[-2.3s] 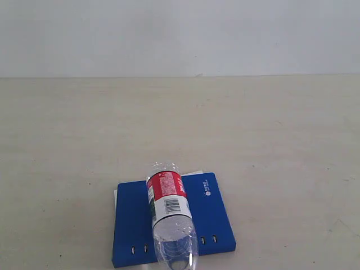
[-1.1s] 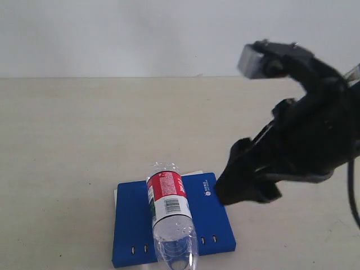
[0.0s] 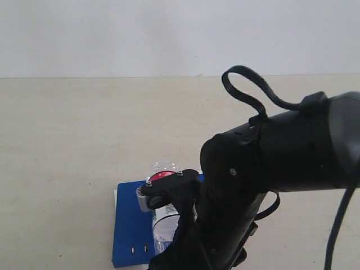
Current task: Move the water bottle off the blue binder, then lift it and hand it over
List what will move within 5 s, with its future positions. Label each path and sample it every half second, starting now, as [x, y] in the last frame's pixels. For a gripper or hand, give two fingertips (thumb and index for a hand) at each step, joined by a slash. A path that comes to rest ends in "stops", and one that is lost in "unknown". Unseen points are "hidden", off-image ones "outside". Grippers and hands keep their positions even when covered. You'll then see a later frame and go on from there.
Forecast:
clear water bottle with red cap: [173, 222] [150, 225] [196, 173] [233, 116] [249, 104] [261, 104] [274, 104] [250, 98] [244, 95] [244, 95] [234, 96]
robot's left gripper: outside outside outside outside outside outside outside outside outside outside [8, 63]/[9, 64]
robot's right gripper: outside outside [229, 203]/[247, 188] [267, 140]/[286, 125] [286, 135]/[306, 130] [293, 132]/[311, 127] [310, 124]/[325, 114] [277, 107]/[293, 100] [272, 104]/[288, 99] [272, 104]/[288, 99] [258, 105]/[274, 101]

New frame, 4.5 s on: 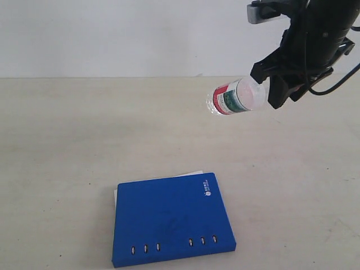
clear water bottle with red cap: [244, 95] [234, 96] [223, 98] [225, 111] [241, 113] [241, 112] [241, 127] [260, 147] [259, 147] [259, 147] [257, 145]
robot's left gripper: outside [8, 63]/[9, 64] [187, 54]/[188, 54] [218, 101]/[219, 102] [239, 116]/[240, 116] [201, 86]/[203, 86] [235, 119]/[237, 120] [231, 113]/[232, 114] [161, 67]/[162, 67] [151, 70]/[152, 70] [148, 69]/[150, 69]
robot's right gripper: [272, 104]/[288, 99] [258, 105]/[274, 101] [254, 105]/[270, 101] [250, 106]/[265, 102] [274, 104]/[289, 99] [268, 104]/[284, 100] [265, 105]/[272, 103] [275, 100]/[276, 100] [298, 39]/[299, 39] [257, 130]/[313, 115] [243, 153]/[294, 143]

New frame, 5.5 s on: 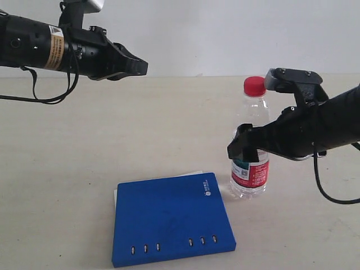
clear water bottle with red cap: [251, 140] [262, 146] [260, 147] [259, 147] [259, 147] [259, 147] [260, 145] [263, 139] [262, 102] [271, 65] [283, 54]
robot's right gripper: [233, 158]/[282, 154] [234, 164]/[283, 154] [270, 175]/[328, 161] [237, 168]/[293, 148] [235, 165]/[290, 151] [220, 162]/[273, 148] [229, 163]/[282, 149] [241, 159]/[270, 153] [236, 123]/[266, 117] [250, 58]/[278, 55] [269, 81]/[293, 77]

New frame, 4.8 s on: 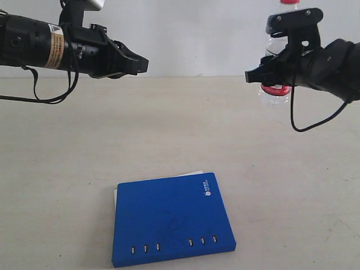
clear water bottle with red cap: [281, 52] [285, 56] [278, 67] [285, 72] [284, 74] stops
robot's left gripper: [146, 65]/[148, 65] [147, 61]/[149, 61] [148, 59]/[150, 60] [149, 59]/[150, 60] [149, 59]/[150, 60] [149, 59]/[150, 60] [147, 65]/[149, 66] [139, 110]/[141, 111] [112, 128]/[114, 128] [130, 163]/[131, 164] [128, 180]/[129, 181]
robot's right gripper: [262, 69]/[288, 64] [271, 71]/[295, 69] [260, 81]/[282, 78] [269, 86]/[292, 82] [262, 86]/[298, 81] [263, 73]/[308, 64] [285, 22]/[340, 11] outside [225, 170]/[225, 170] [204, 267]/[204, 266] [235, 231]/[235, 230]

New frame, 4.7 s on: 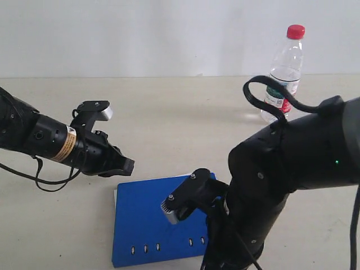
blue ring binder: [172, 218] [177, 211] [179, 211] [182, 211] [178, 209] [187, 204] [190, 202] [186, 208] stops
human hand: outside outside outside outside outside outside outside outside outside [121, 27]/[131, 59] [128, 4]/[137, 42]
robot's left gripper: [129, 171]/[130, 171] [128, 185]/[129, 186] [130, 193]/[132, 193] [127, 188]/[129, 188] [133, 212]/[135, 211] [144, 195]/[158, 194] [151, 191]/[166, 189] [154, 177]/[166, 172] [136, 197]/[152, 193] [141, 209]/[155, 204] [154, 218]/[167, 214]
robot's right gripper: [222, 268]/[222, 268] [232, 206]/[232, 205] [236, 198]/[237, 198] [253, 225]/[253, 225] [222, 184]/[222, 184] [224, 174]/[224, 174] [244, 186]/[244, 185] [250, 188]/[250, 188] [252, 188]/[252, 188] [252, 194]/[253, 194] [236, 207]/[237, 207]

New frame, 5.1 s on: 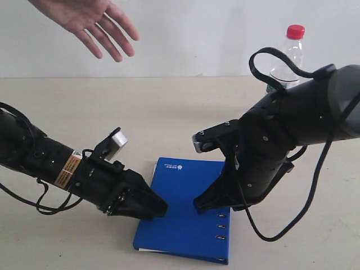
blue ring binder: [185, 210] [187, 211] [193, 213] stops
human hand: [129, 0]/[138, 38] [195, 26]/[201, 61] [172, 29]/[178, 61] [165, 24]/[172, 60] [158, 20]/[167, 58] [151, 15]/[161, 57] outside [163, 48]/[168, 79] [166, 48]/[171, 78] [170, 32]/[176, 65] [159, 20]/[168, 54]
robot's left gripper: [154, 215]/[168, 211] [140, 193]/[155, 189] [149, 205]/[164, 202] [161, 211]/[174, 207] [135, 183]/[150, 179] [122, 98]/[124, 98] [23, 105]/[25, 105] [118, 199]/[124, 200] [138, 212]/[158, 212] [143, 213]/[163, 213] [151, 213]/[170, 211]
robot's right gripper: [237, 208]/[237, 208] [260, 202]/[260, 201] [246, 213]/[246, 213] [240, 214]/[240, 214] [240, 214]/[240, 214] [240, 215]/[240, 215] [238, 204]/[238, 204] [240, 206]/[240, 206] [240, 206]/[240, 206] [245, 202]/[245, 201] [237, 218]/[237, 218]

